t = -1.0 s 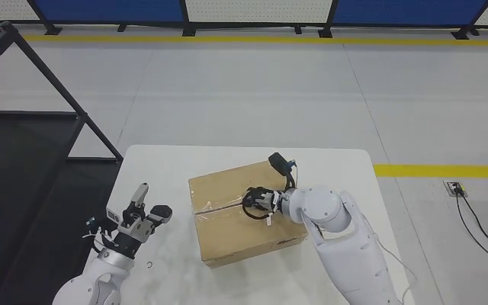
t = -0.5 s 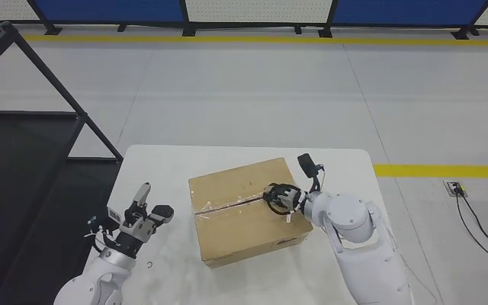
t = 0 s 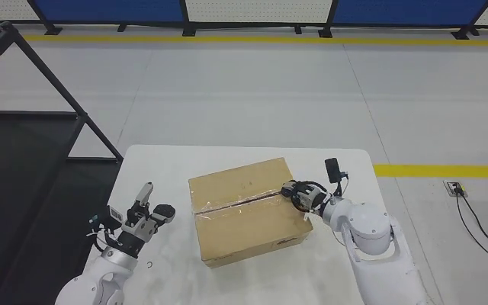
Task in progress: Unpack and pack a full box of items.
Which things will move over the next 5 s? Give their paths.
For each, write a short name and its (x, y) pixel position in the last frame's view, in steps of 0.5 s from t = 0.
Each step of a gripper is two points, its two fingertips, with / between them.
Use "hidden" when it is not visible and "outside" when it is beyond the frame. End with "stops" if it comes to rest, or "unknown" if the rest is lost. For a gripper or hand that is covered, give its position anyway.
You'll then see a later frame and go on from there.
robot's left gripper: (169, 208)/(147, 182) (170, 208)/(149, 182) (172, 207)/(152, 181) (170, 207)/(150, 181) (167, 210)/(144, 186) (167, 211)/(145, 187) (163, 211)/(138, 187) (161, 210)/(135, 186) (163, 210)/(138, 185) (168, 208)/(145, 183) (171, 209)/(150, 184)
robot's right gripper: (283, 184)/(283, 184) (299, 182)/(299, 182) (303, 184)/(303, 184) (298, 179)/(298, 179) (248, 192)/(248, 193) (232, 198)/(232, 199) (211, 203)/(211, 203) (192, 210)/(192, 210) (210, 198)/(210, 199) (246, 192)/(246, 192) (279, 182)/(280, 183)

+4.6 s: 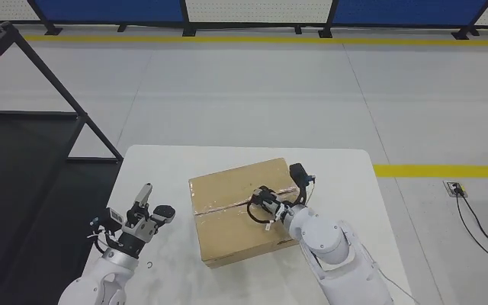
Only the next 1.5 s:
robot's left gripper: (169, 209)/(146, 183) (171, 209)/(150, 184) (173, 208)/(153, 183) (176, 204)/(155, 179)
robot's right gripper: (254, 190)/(254, 190) (286, 181)/(286, 182) (308, 181)/(308, 182) (333, 177)/(333, 180)

